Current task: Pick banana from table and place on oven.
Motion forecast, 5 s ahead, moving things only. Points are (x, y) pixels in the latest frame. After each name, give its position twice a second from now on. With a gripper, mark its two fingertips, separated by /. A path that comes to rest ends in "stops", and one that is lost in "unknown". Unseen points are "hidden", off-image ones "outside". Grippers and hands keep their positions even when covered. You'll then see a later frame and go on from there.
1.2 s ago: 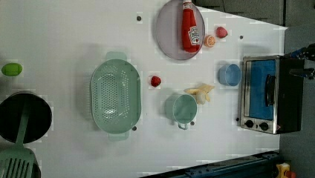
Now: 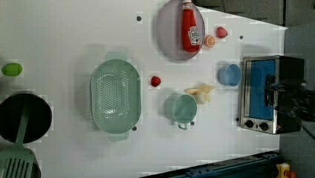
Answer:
peeled toy banana: (200, 93) (200, 93) (200, 93) (201, 93) (201, 93) (216, 89) (260, 87) (303, 85) (307, 79) (302, 89) (298, 102)
black robot gripper: (266, 86)/(276, 108) (224, 86)/(235, 104) (204, 87)/(214, 103) (201, 89)/(210, 100) (199, 91)/(205, 98) (212, 88)/(219, 94) (257, 87)/(265, 94) outside (306, 74)/(314, 81) (305, 81)/(314, 92) (304, 89)/(314, 104)

